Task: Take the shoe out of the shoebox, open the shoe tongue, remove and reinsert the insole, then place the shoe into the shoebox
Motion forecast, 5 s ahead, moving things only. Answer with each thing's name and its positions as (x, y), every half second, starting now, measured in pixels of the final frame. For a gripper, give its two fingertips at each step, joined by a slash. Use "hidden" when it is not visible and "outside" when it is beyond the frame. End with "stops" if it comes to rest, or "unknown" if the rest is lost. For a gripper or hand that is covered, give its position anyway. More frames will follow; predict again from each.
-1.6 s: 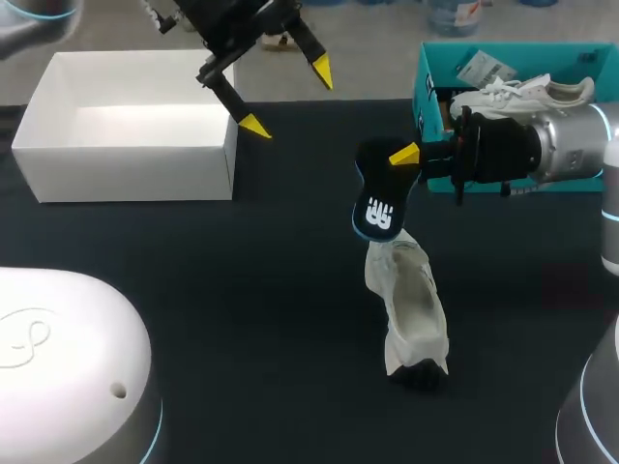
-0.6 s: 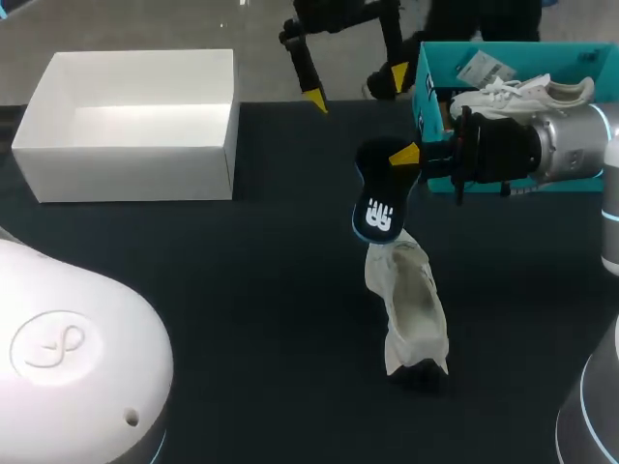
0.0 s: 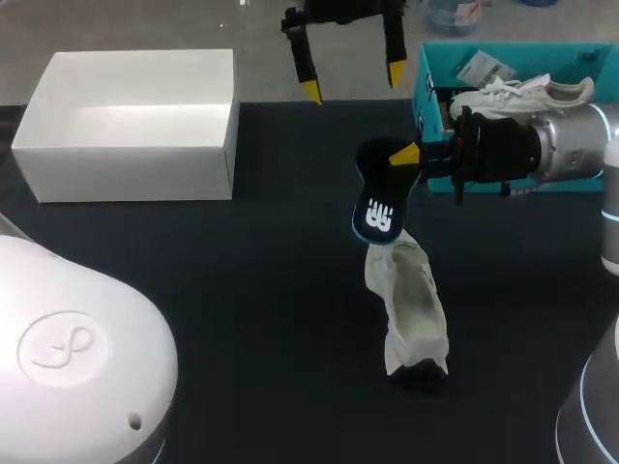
black insole with blue edge: (385, 188) (385, 189) (385, 189) (385, 189) (385, 189) (385, 189) (385, 190) (385, 190) (383, 193) (381, 197) (375, 208)
robot's left gripper: (388, 86)/(324, 101) (320, 113)/(261, 141) (304, 130)/(260, 179) (295, 128)/(266, 187) (302, 130)/(278, 191) (345, 143)/(326, 204) (382, 141)/(362, 200) (379, 161)/(372, 183) (375, 172)/(374, 175) (367, 179)/(366, 183) (360, 188)/(358, 191)
robot's right gripper: (391, 164)/(391, 167) (391, 164)/(391, 167) (391, 164)/(391, 167) (391, 164)/(391, 167) (391, 164)/(391, 167) (391, 164)/(391, 167) (391, 164)/(391, 167) (391, 164)/(391, 167) (392, 164)/(392, 167) (439, 179)/(445, 216) (462, 165)/(477, 212)

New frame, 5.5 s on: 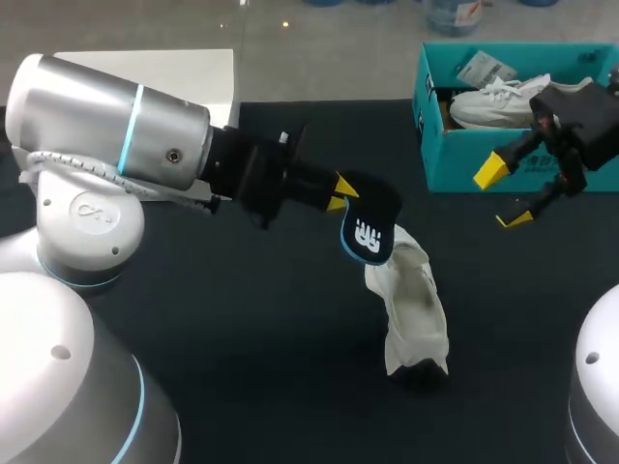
black insole with blue edge: (370, 217) (370, 217) (370, 217) (370, 217) (370, 217) (370, 217) (370, 226) (365, 274) (374, 341) (388, 347) (400, 334)
robot's left gripper: (355, 196)/(354, 199) (355, 196)/(354, 199) (355, 196)/(354, 199) (355, 196)/(354, 199) (355, 196)/(354, 199) (355, 196)/(354, 199) (355, 196)/(354, 199) (353, 247)/(351, 250) (363, 316)/(361, 318) (378, 326)/(376, 329) (388, 316)/(387, 319)
robot's right gripper: (480, 189)/(499, 222) (496, 211)/(526, 224) (516, 212)/(542, 205) (544, 228)/(563, 206) (551, 229)/(571, 206) stops

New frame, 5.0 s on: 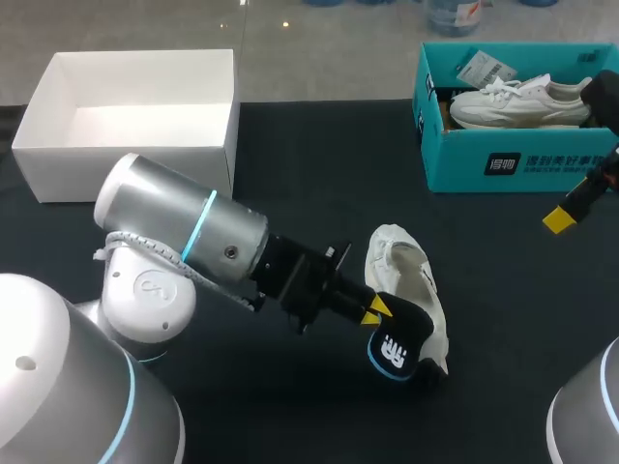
black insole with blue edge: (400, 334) (411, 332) (425, 338) (432, 334) (428, 332) (418, 330) (421, 326) (420, 317) (419, 311) (417, 311) (416, 307)
robot's left gripper: (388, 316)/(387, 319) (399, 310)/(397, 313) (411, 318)/(410, 321) (417, 315)/(415, 318) (414, 311)/(413, 314) (404, 314)/(403, 317) (409, 309)/(407, 312) (408, 297)/(407, 299) (410, 288)/(403, 297) (412, 296)/(399, 313) (411, 303)/(409, 306)

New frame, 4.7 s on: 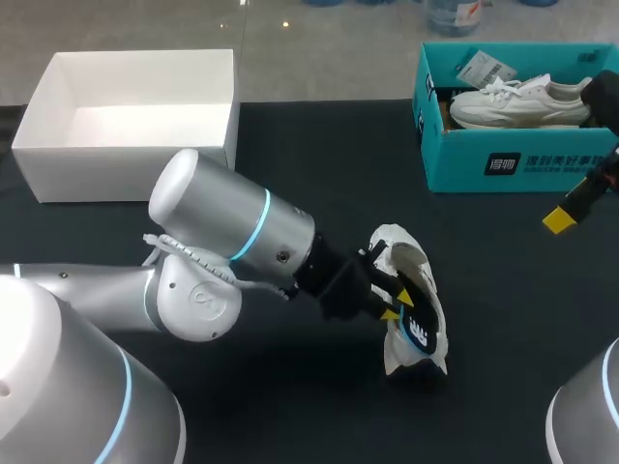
black insole with blue edge: (417, 310) (415, 304) (411, 300) (413, 302) (415, 300) (411, 296) (409, 293) stops
robot's left gripper: (410, 304)/(402, 313) (407, 301)/(405, 303) (402, 296)/(401, 298) (410, 292)/(399, 307) (410, 302)/(408, 304) (403, 294)/(402, 296) (412, 289)/(403, 301) (403, 297)/(401, 299) (409, 287)/(399, 299) (405, 303)/(403, 305) (403, 298)/(401, 300)

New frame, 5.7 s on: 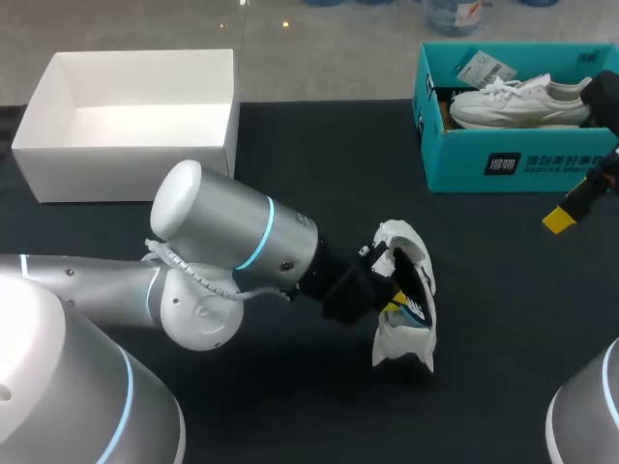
robot's left gripper: (405, 303)/(404, 304) (399, 300)/(398, 301) (398, 303)/(394, 306) (412, 283)/(379, 310) (411, 281)/(364, 308) (418, 282)/(368, 303) (414, 304)/(397, 308) (401, 322)/(400, 322) (417, 314)/(417, 314) (411, 320)/(410, 320) (414, 292)/(413, 292)

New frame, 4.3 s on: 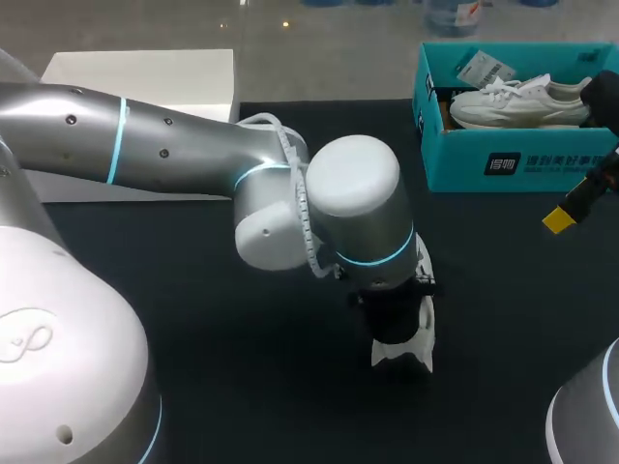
robot's left gripper: (406, 320)/(405, 320) (415, 300)/(414, 300) (410, 293)/(409, 293) (419, 296)/(397, 296) (430, 298)/(380, 299) (433, 290)/(382, 292) (435, 245)/(391, 251) (410, 246)/(405, 247) (397, 281)/(396, 281) (405, 271)/(404, 271) (402, 289)/(401, 289)

